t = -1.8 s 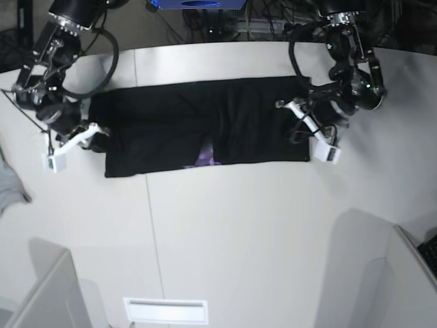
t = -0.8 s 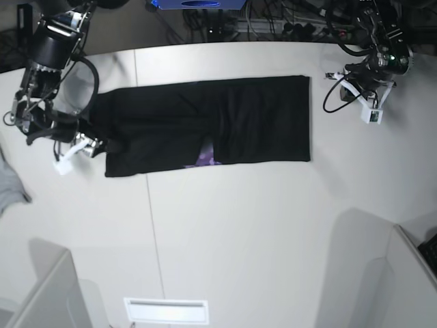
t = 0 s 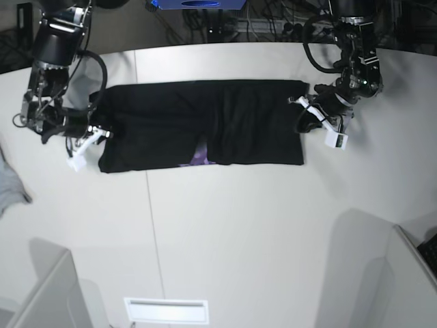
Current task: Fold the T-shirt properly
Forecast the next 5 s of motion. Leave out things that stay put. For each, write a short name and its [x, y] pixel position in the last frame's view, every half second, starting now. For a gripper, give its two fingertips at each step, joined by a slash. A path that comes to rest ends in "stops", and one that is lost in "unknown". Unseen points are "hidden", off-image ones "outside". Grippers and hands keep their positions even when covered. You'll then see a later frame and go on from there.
black printed T-shirt: [201, 124] [207, 125] [213, 126] [219, 127] [207, 135] [207, 137] [212, 139] [215, 138] stops
robot's left gripper: [297, 125]/[297, 125] [294, 126]/[294, 126] [319, 121]/[319, 121] [305, 127]/[305, 127] [262, 138]/[262, 138] [258, 145]/[257, 145] [259, 144]/[259, 144] [269, 146]/[268, 145] [306, 125]/[306, 125] [335, 116]/[335, 116] [349, 111]/[349, 111]
robot's right gripper: [120, 137]/[119, 136] [114, 148]/[113, 148] [141, 150]/[139, 151] [173, 152]/[171, 152] [175, 166]/[173, 166] [179, 169]/[177, 170] [211, 159]/[209, 160] [222, 156]/[220, 157] [229, 150]/[227, 150] [228, 146]/[217, 147] [252, 137]/[230, 141]

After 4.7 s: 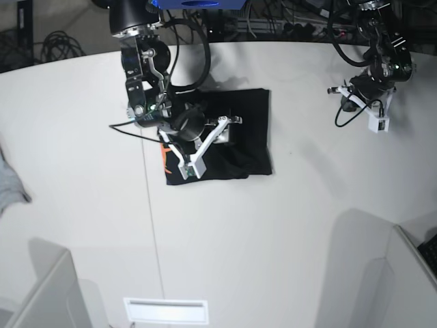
black printed T-shirt: [216, 136] [215, 135] [219, 132] [221, 131] [220, 131] [214, 132] [202, 126] [198, 114] [193, 111] stops
robot's left gripper: [342, 111]/[342, 111] [354, 112]/[354, 112] [354, 112]/[354, 112] [315, 121]/[315, 121] [278, 142]/[252, 140] [253, 144]/[232, 142] [233, 138]/[228, 136] [218, 141]/[215, 136] [197, 138]/[198, 131] [188, 140]/[189, 133] [186, 161]/[190, 136]
robot's right gripper: [232, 147]/[210, 148] [265, 130]/[244, 136] [307, 124]/[287, 138] [162, 160]/[162, 160] [115, 143]/[115, 143] [105, 141]/[105, 140] [74, 130]/[73, 130] [71, 110]/[70, 110] [77, 87]/[77, 87] stops

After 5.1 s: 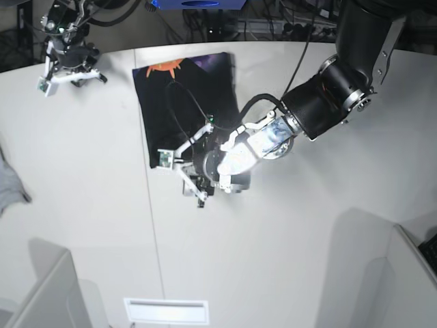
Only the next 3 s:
robot's left gripper: [185, 171]/[187, 142] [230, 179]/[230, 179] [248, 97]/[248, 97] [282, 15]/[282, 15] outside outside outside
robot's right gripper: [77, 88]/[77, 88] [85, 97]/[85, 97] [71, 93]/[71, 93] [66, 25]/[66, 25] outside outside outside

